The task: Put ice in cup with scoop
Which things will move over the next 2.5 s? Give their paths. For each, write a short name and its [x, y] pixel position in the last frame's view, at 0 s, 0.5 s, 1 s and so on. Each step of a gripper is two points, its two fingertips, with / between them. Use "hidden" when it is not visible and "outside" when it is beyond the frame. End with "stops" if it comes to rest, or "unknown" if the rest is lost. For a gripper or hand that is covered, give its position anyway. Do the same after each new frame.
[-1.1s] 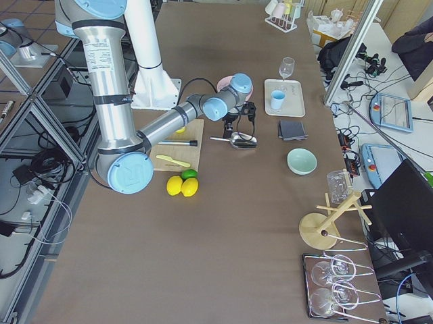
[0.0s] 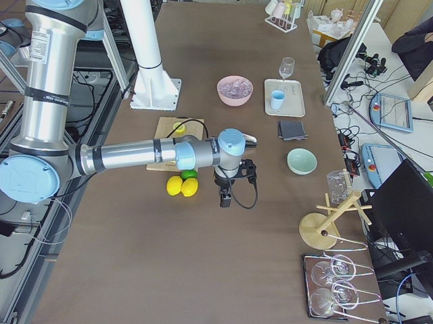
robot's right gripper: [219, 184]/[223, 204] [215, 217]/[214, 241] [222, 210]/[220, 234] [226, 207]/[223, 231] stops

